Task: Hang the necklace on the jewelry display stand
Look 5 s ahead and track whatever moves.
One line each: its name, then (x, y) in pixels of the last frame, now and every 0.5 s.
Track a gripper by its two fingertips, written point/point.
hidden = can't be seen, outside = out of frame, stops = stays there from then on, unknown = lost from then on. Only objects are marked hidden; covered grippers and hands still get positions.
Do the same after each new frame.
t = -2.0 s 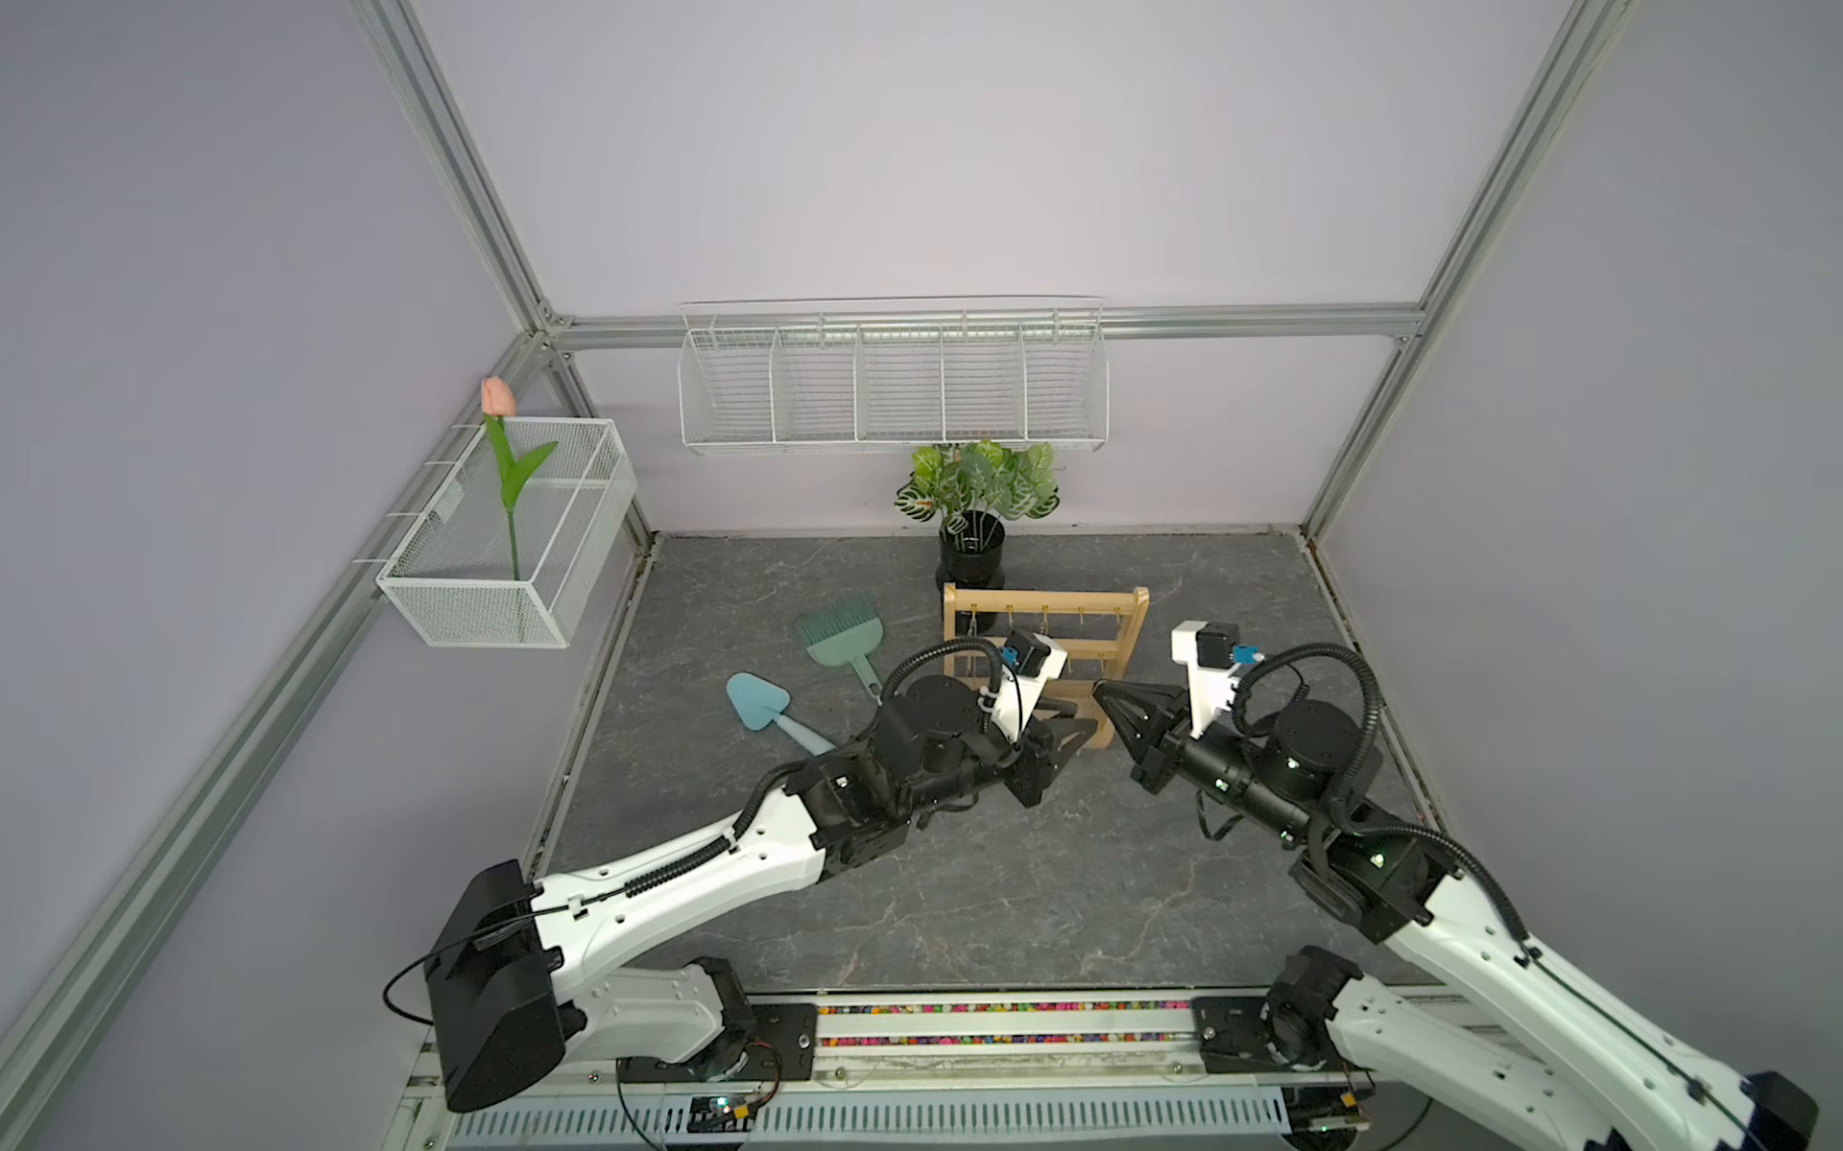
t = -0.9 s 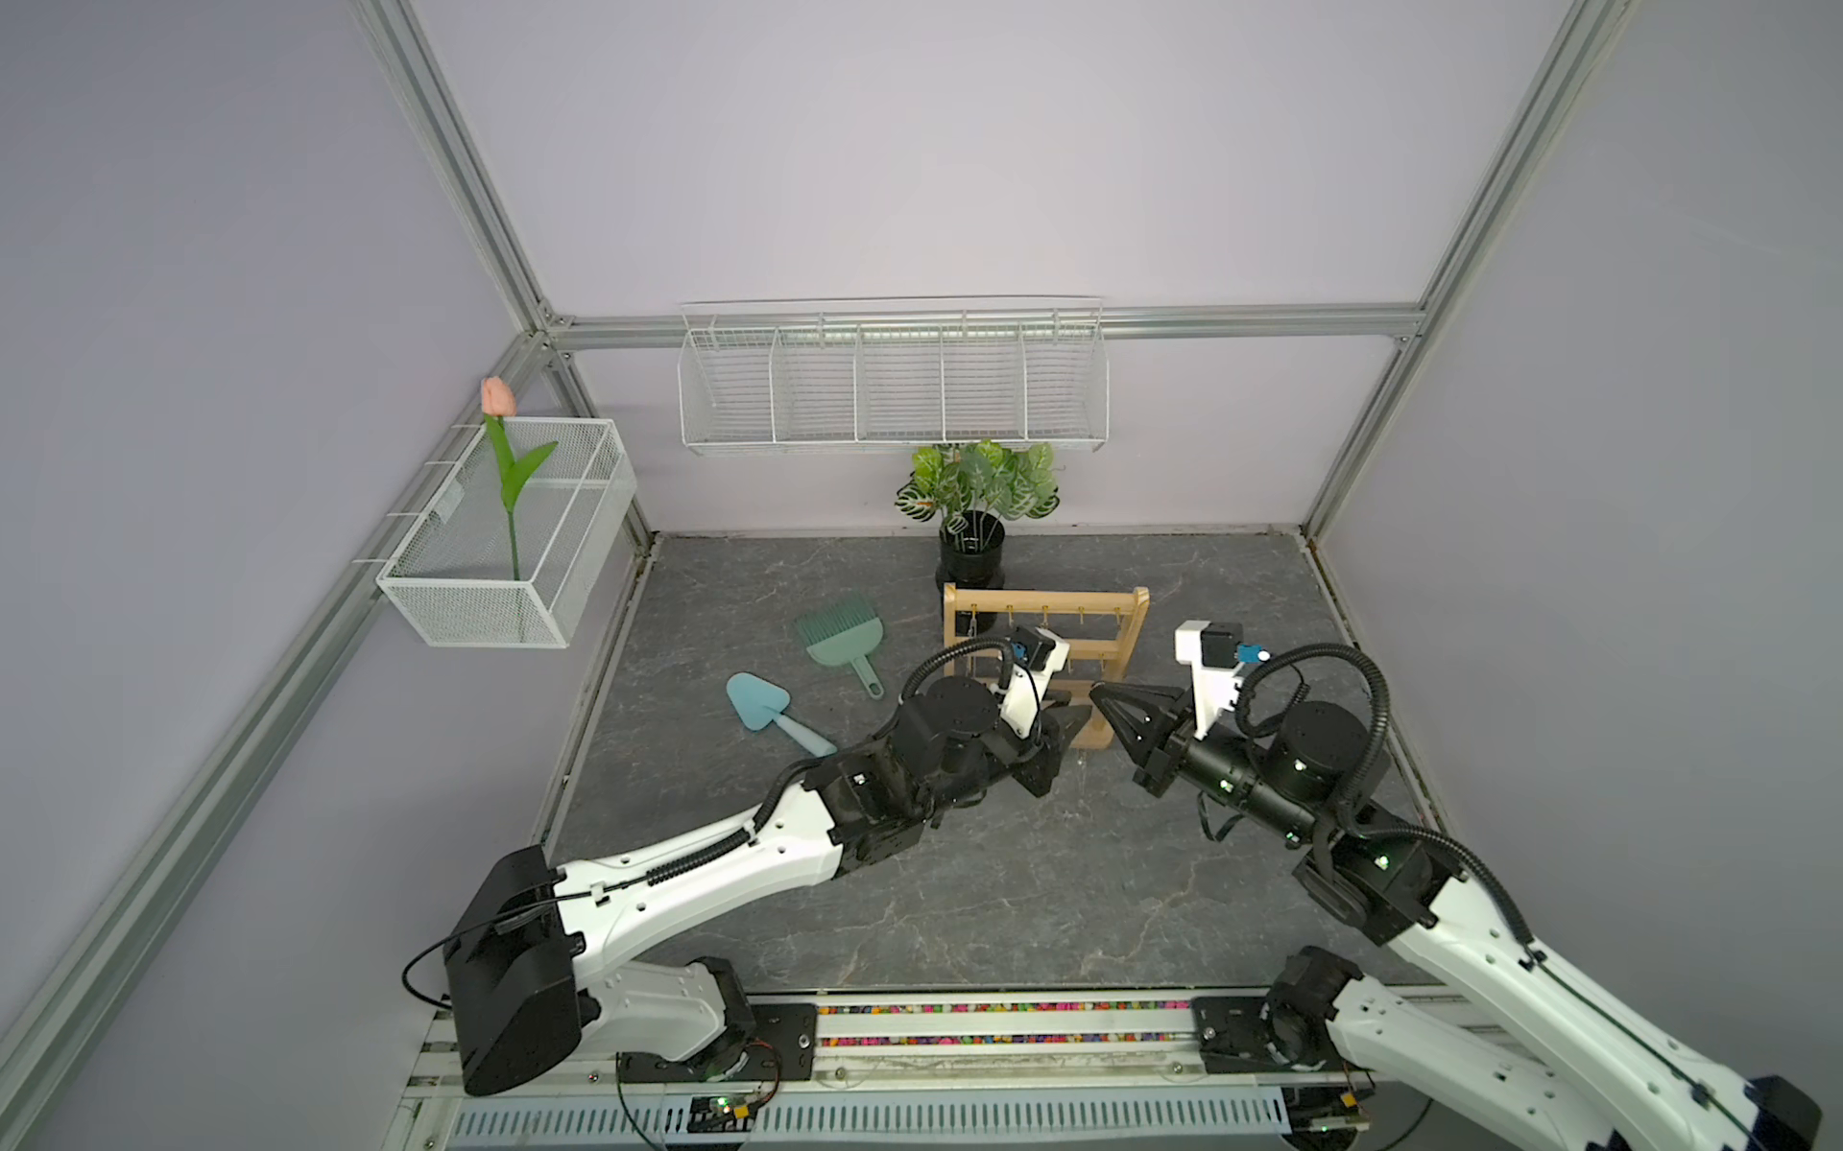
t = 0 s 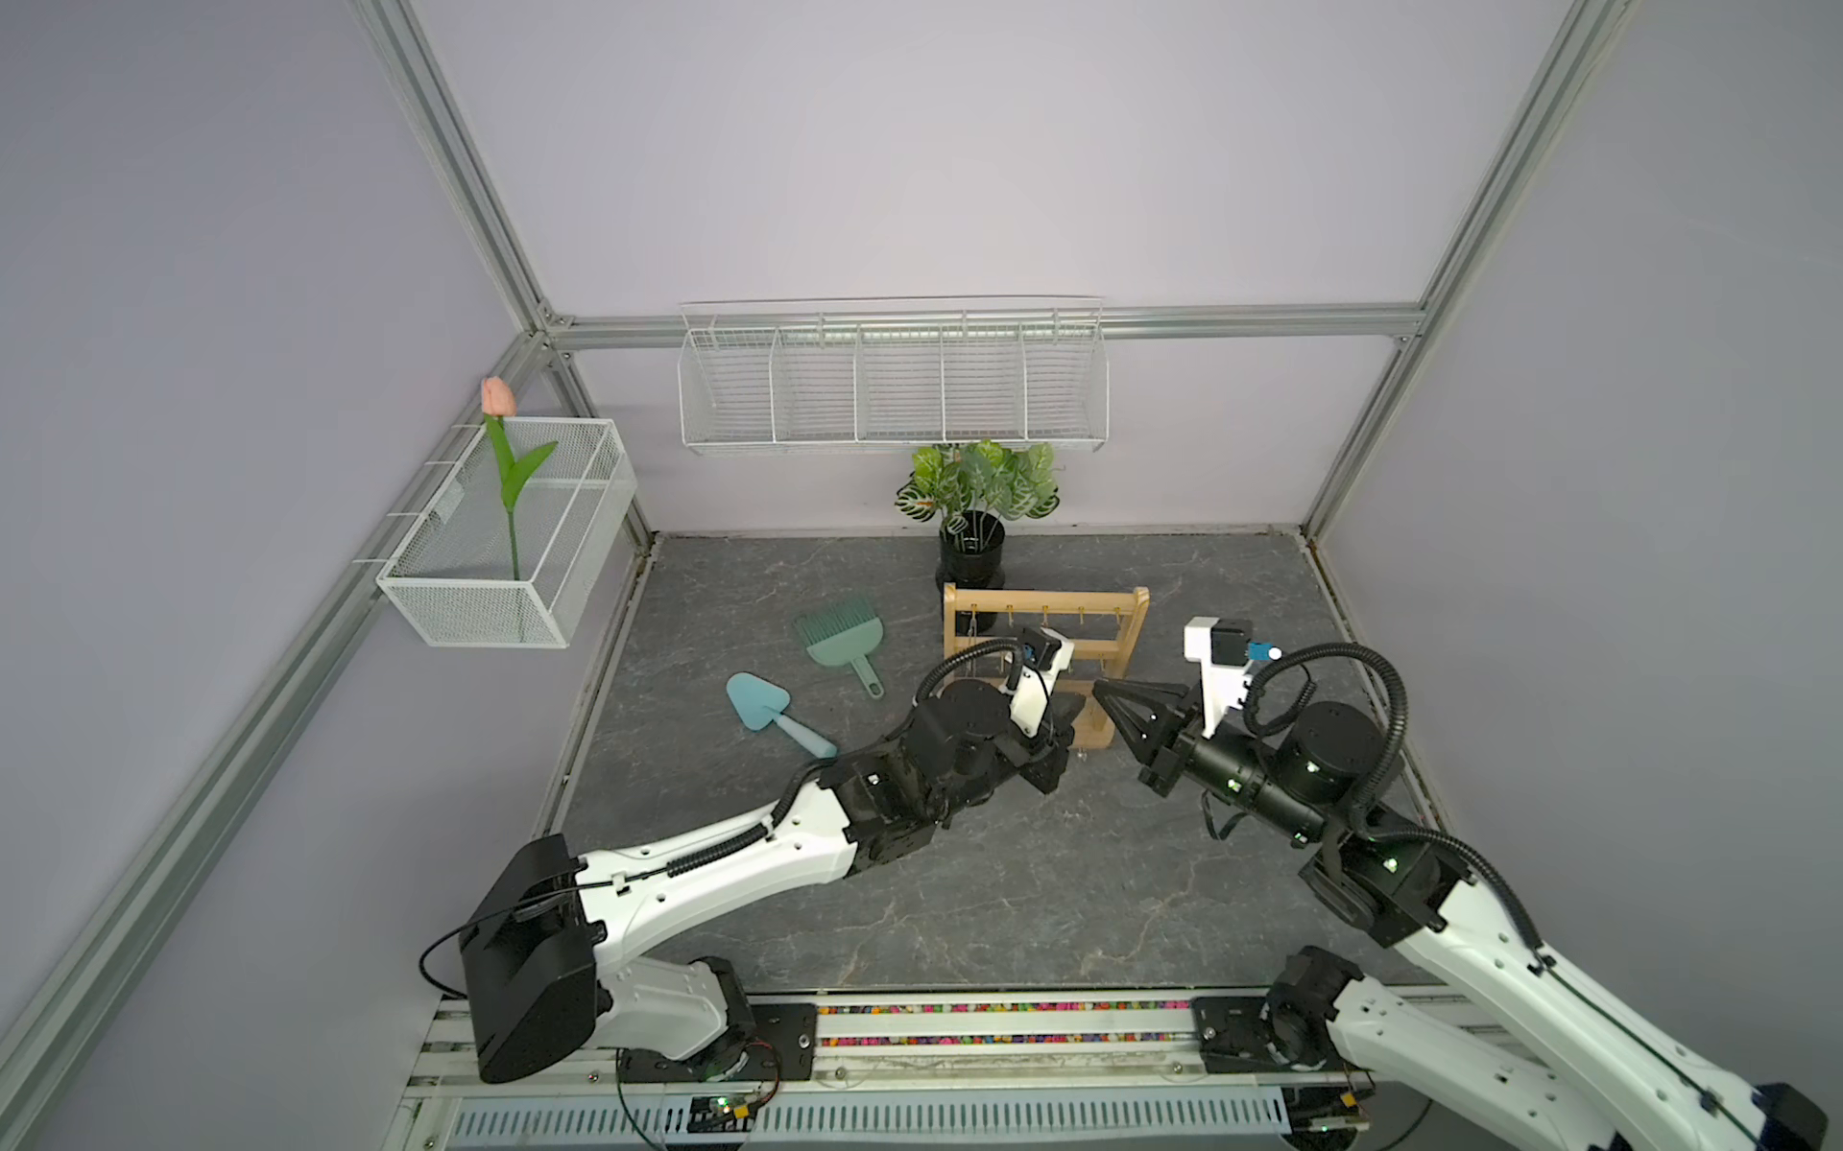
thin chain necklace: (1091, 722) (1091, 725) (1112, 699) (1136, 653) stops
robot's left gripper: (1081, 700)/(1082, 701) (1077, 664)/(1078, 665) (1111, 628)/(1112, 629) (1119, 604)/(1120, 604) (1108, 592)/(1109, 592) (1115, 596)/(1116, 596) (1133, 608)/(1134, 608) (1123, 597)/(1124, 597) stops
robot's right gripper: (1094, 685)/(1095, 684) (1095, 688)/(1096, 686) (1116, 659)/(1118, 658) (1146, 613)/(1149, 612) stops

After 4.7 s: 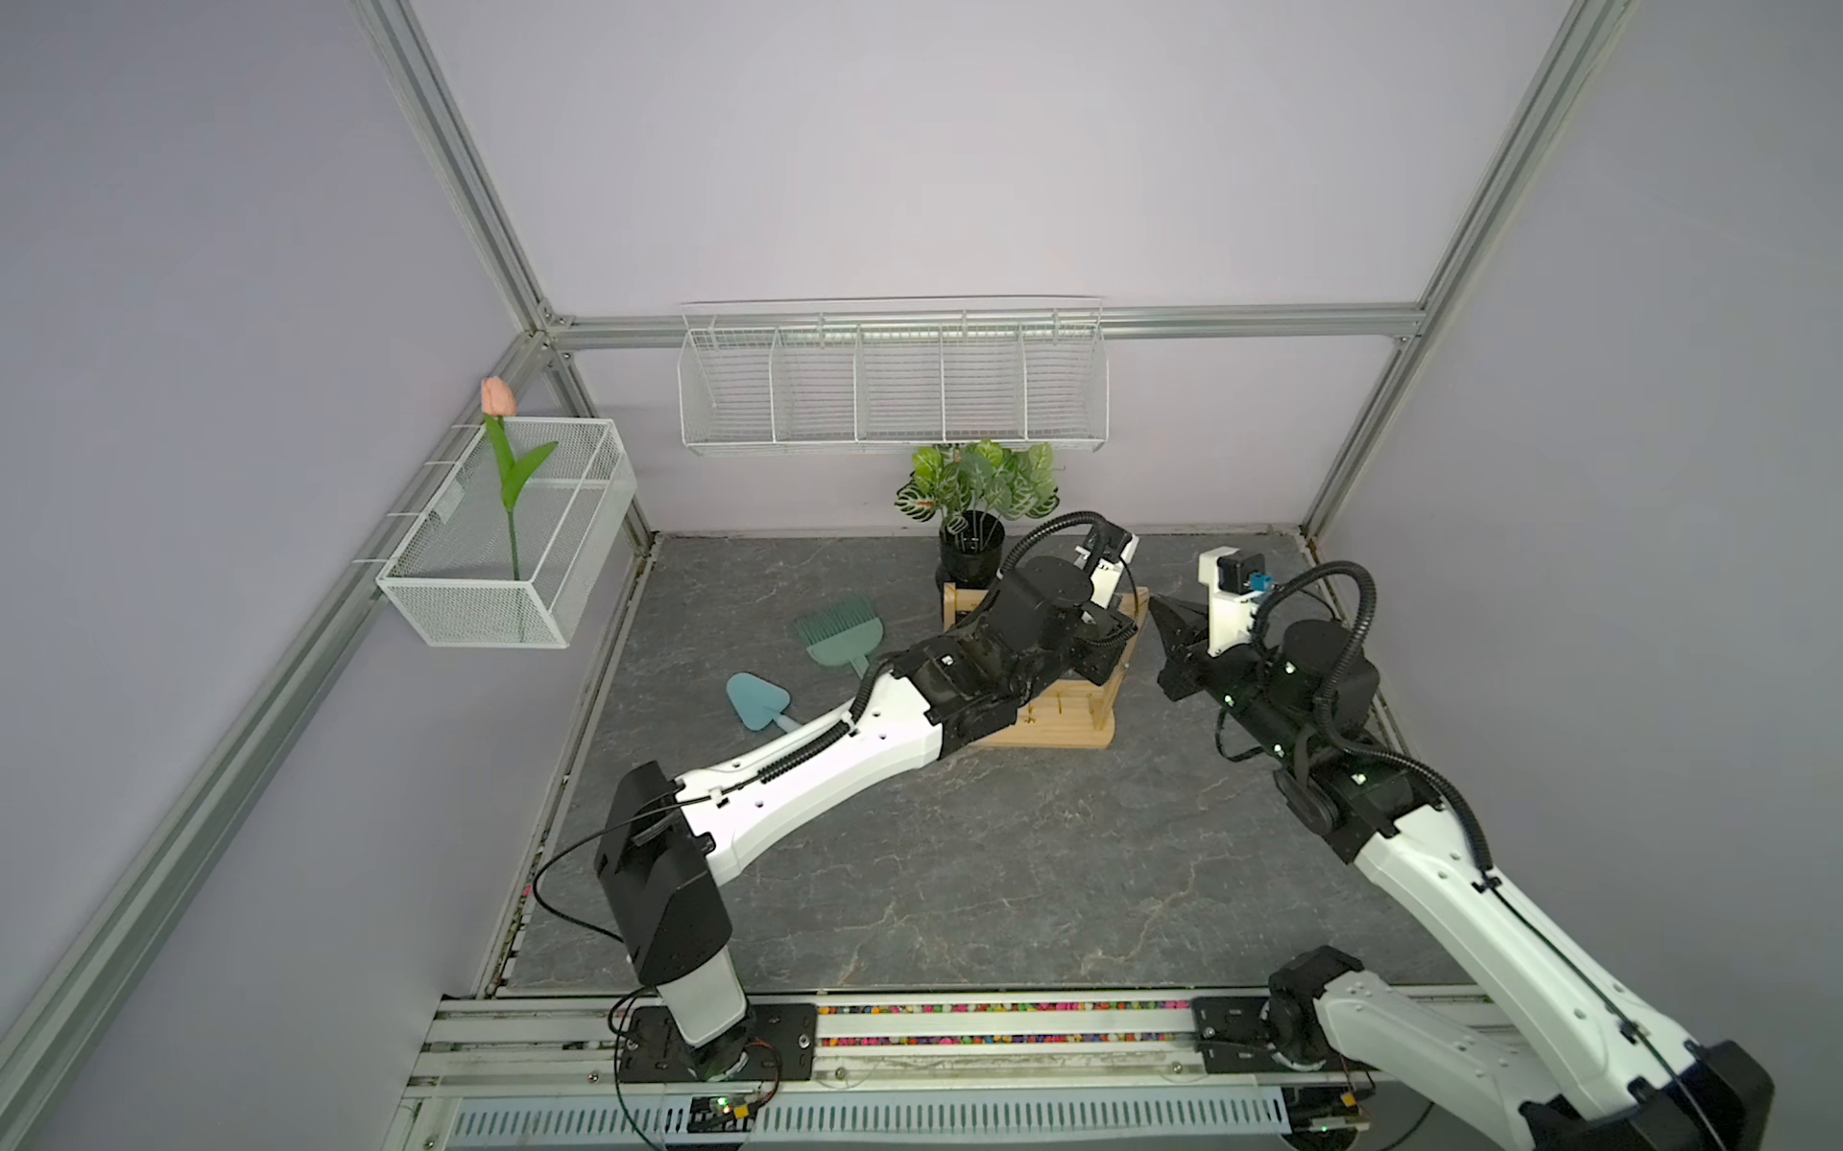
robot's left gripper: (1119, 601)/(1119, 601) (1107, 597)/(1107, 597) (1111, 603)/(1111, 604) (1114, 601)/(1117, 603) (1111, 599)/(1129, 610) (1104, 591)/(1131, 606) (1058, 632)/(1086, 644) (1077, 719)/(1105, 728) (1088, 698)/(1115, 705) (1110, 685)/(1123, 688) (1119, 685)/(1119, 685)
robot's right gripper: (1150, 600)/(1152, 599) (1141, 600)/(1143, 600) (1137, 611)/(1139, 610) (1136, 629)/(1138, 628) (1136, 639)/(1138, 638) (1134, 647)/(1136, 647) stops

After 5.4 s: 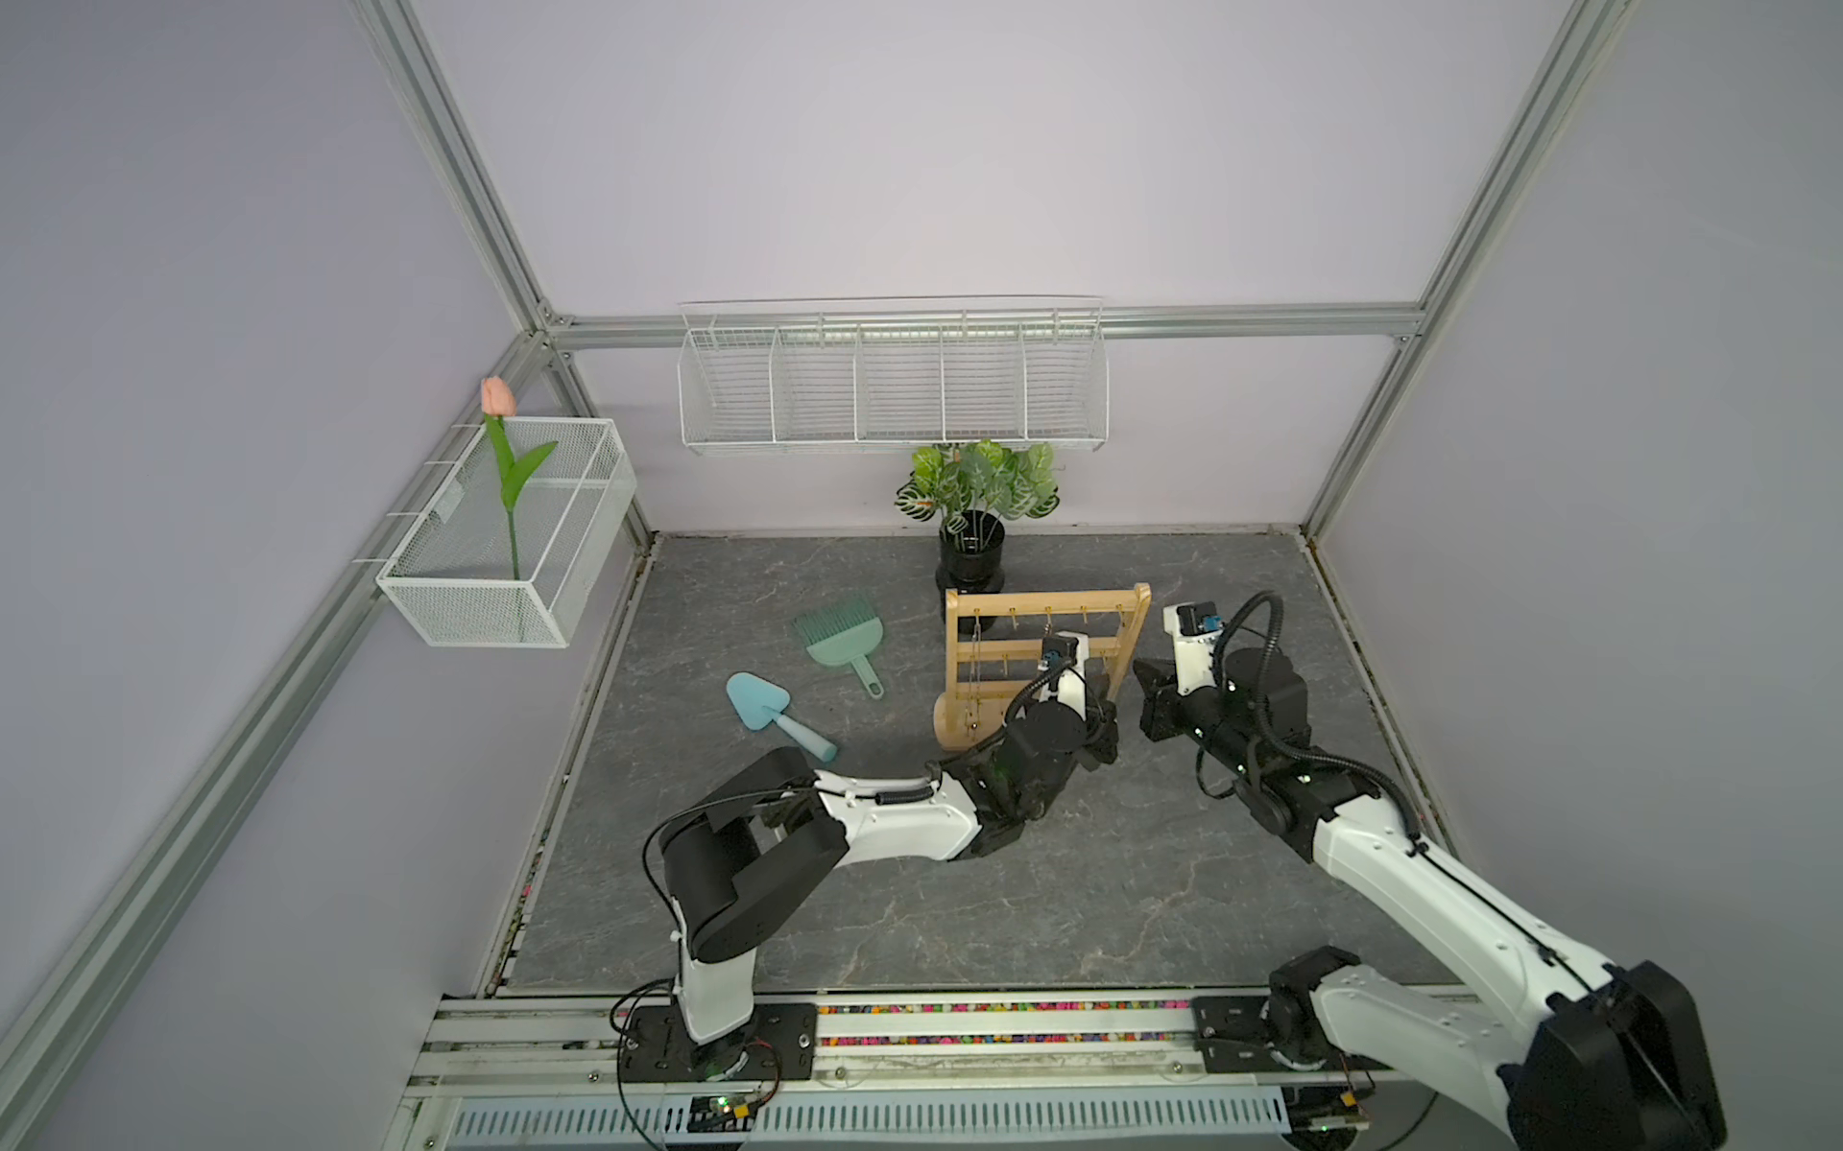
robot's left gripper: (1108, 680)/(1108, 681) (1098, 674)/(1098, 674) (1093, 669)/(1093, 669) (1097, 655)/(1097, 655) (1094, 662)/(1095, 662) (1087, 665)/(1103, 668) (1090, 676)/(1120, 683) (1078, 690)/(1111, 698) (1004, 698)/(1049, 701) (735, 674)/(809, 638) (659, 699)/(732, 671)
robot's right gripper: (1134, 664)/(1136, 664) (1130, 670)/(1132, 670) (1124, 678)/(1125, 677) (1119, 680)/(1121, 680) (1114, 679)/(1123, 677) (1112, 685)/(1130, 681) (1117, 701)/(1146, 695) (1123, 705)/(1163, 697) (1139, 705)/(1199, 700) (1192, 705)/(1258, 715) (1218, 687)/(1282, 701)

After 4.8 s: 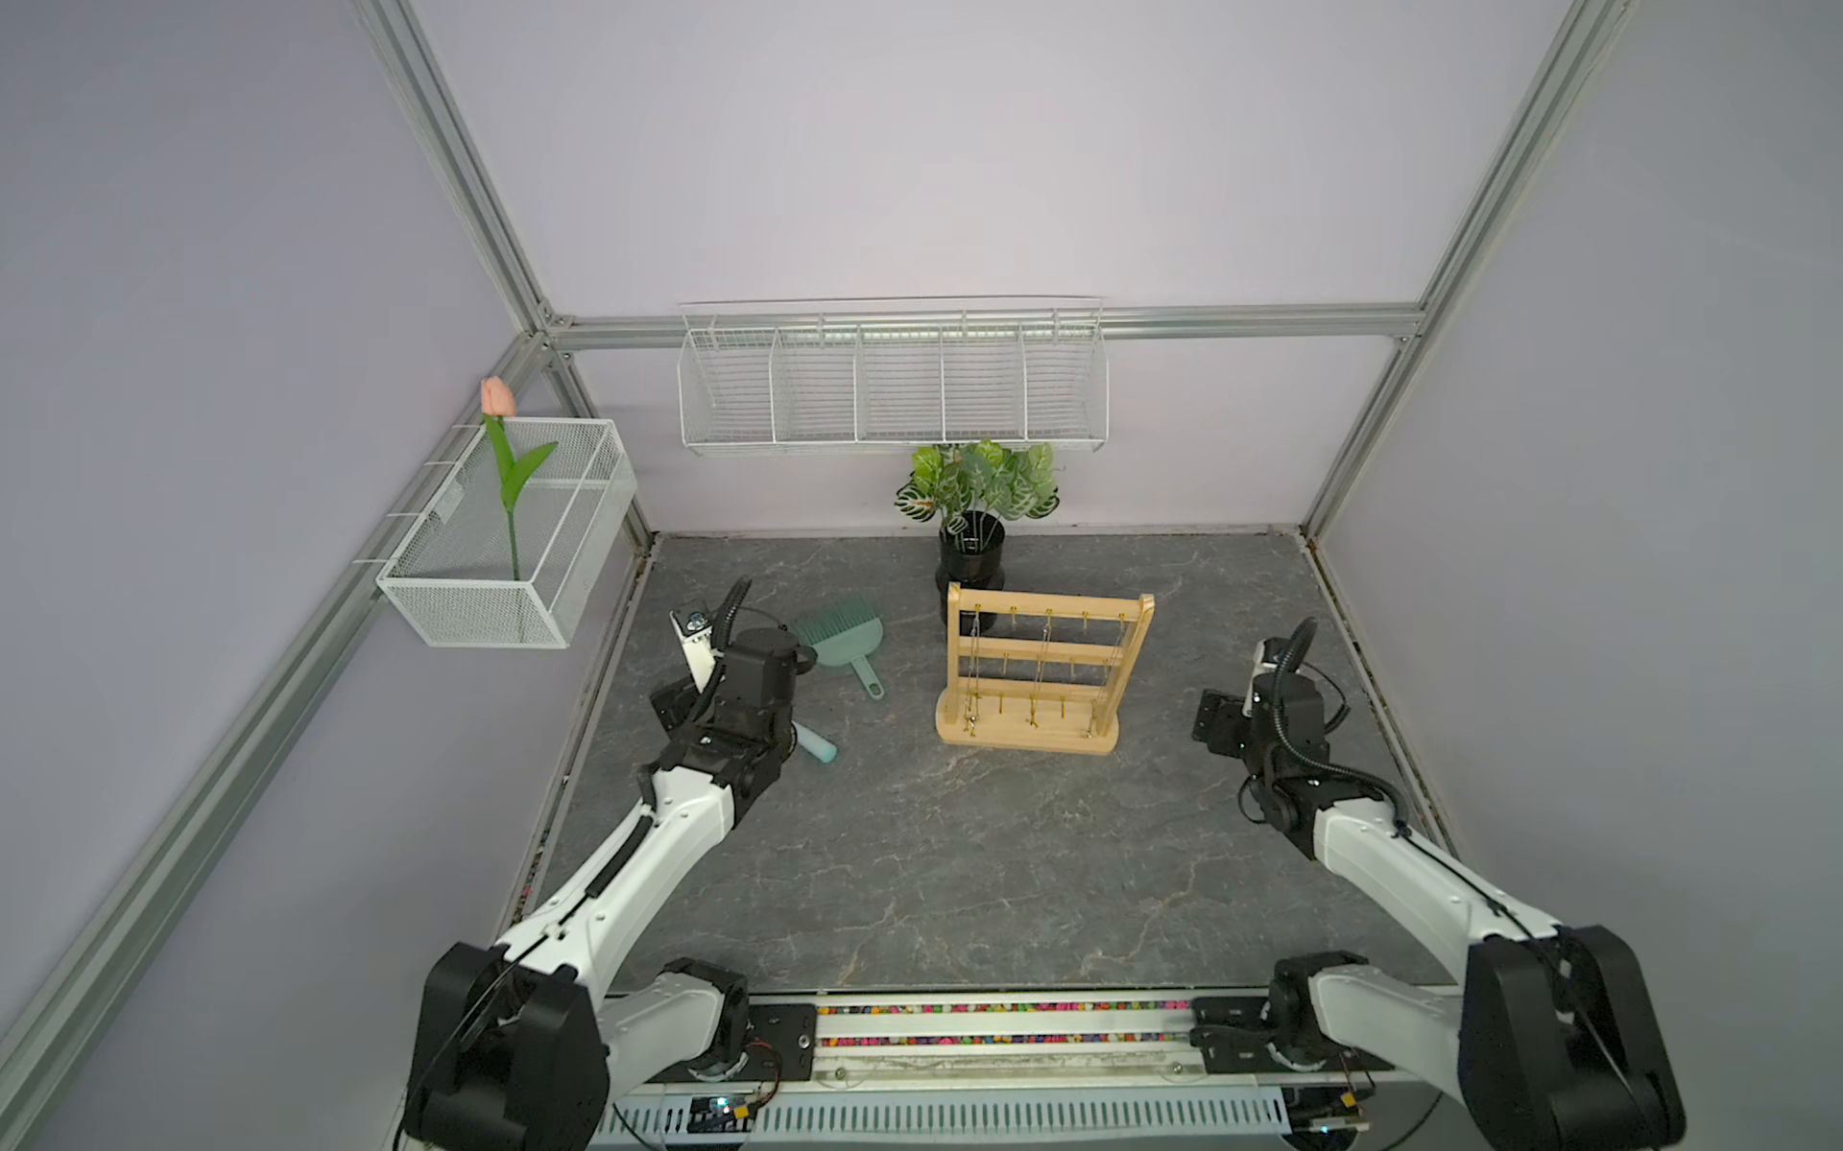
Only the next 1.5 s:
robot's left gripper: (665, 683)/(739, 647) (667, 711)/(737, 687) (690, 690)/(759, 673) (693, 689)/(763, 673)

